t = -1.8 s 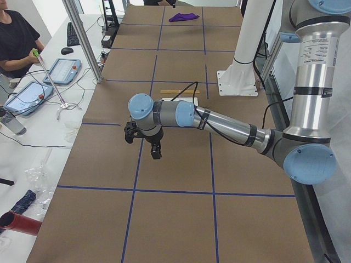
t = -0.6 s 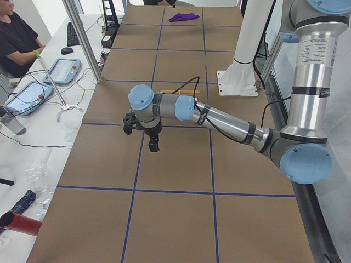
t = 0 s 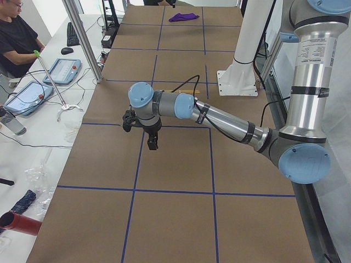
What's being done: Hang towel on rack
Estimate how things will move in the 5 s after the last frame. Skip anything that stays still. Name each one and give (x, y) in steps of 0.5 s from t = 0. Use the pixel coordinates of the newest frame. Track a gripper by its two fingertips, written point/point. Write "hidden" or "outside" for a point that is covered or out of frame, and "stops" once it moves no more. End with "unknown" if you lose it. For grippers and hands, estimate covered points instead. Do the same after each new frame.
purple towel: (184, 17) (184, 17) (184, 17) (184, 17) (184, 17) (184, 17) (184, 17) (184, 17) (181, 16) (176, 15) (170, 13)
robot's left gripper: (155, 147)/(158, 130) (153, 145)/(156, 128) (153, 144)/(156, 126) (153, 144)/(156, 127) (153, 144)/(156, 127) (153, 144)/(156, 126) (153, 144)/(156, 126) (153, 143)/(156, 126) (153, 143)/(156, 126) (153, 143)/(156, 125) (149, 136)/(153, 119)
robot's right gripper: (174, 7)/(173, 3) (174, 8)/(173, 4) (176, 9)/(175, 4) (180, 12)/(179, 8) (178, 16)/(177, 11) (173, 16)/(172, 12) (175, 16)/(174, 13) (175, 16)/(174, 13) (176, 16)/(175, 15) (174, 15)/(174, 15) (169, 4)/(169, 4)

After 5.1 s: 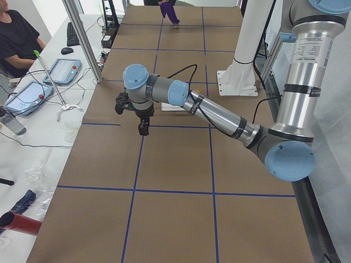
purple towel: (169, 13) (170, 20) (172, 27) (174, 34) (177, 40) (178, 44) (179, 47) (179, 46) (179, 46) (179, 50) (181, 61)
robot's left gripper: (146, 132)/(150, 116) (139, 114)/(143, 98) (148, 89)/(147, 74) (160, 70)/(156, 57) (173, 56)/(167, 45) (175, 49)/(167, 38) (173, 46)/(165, 35) (173, 46)/(167, 37) (171, 44)/(171, 44) stops
robot's right gripper: (169, 1)/(169, 1) (170, 2)/(170, 2) (171, 14)/(171, 14) (175, 26)/(175, 26) (178, 33)/(178, 33) (180, 35)/(180, 35) (180, 35)/(180, 35) (181, 35)/(181, 35) (181, 35)/(181, 35) (180, 34)/(179, 33) (184, 32)/(178, 29)

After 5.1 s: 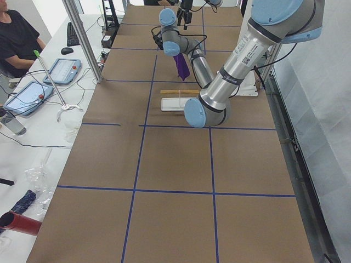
purple towel: (181, 65) (180, 73) (179, 80) (179, 87) (179, 91) (180, 93) (180, 95) stops
robot's left gripper: (174, 46)/(174, 46) (179, 53)/(179, 53) (179, 67)/(179, 67) (175, 86)/(175, 86) (174, 94)/(174, 94) (174, 101)/(173, 100) (172, 107)/(171, 106) (171, 119)/(167, 109) (167, 137)/(168, 122) (162, 154)/(168, 139) (166, 166)/(173, 149)
robot's right gripper: (184, 30)/(178, 27) (181, 27)/(177, 22) (178, 27)/(176, 21) (178, 27)/(176, 21) (177, 27)/(175, 21) (176, 27)/(174, 20) (176, 26)/(174, 20) (174, 23)/(172, 16) (171, 14)/(169, 8) (173, 5)/(171, 0) (180, 3)/outside

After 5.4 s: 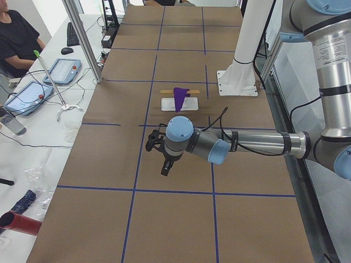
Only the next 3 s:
robot's left gripper: (166, 171)/(174, 153) (165, 174)/(170, 156) (164, 177)/(169, 159) stops

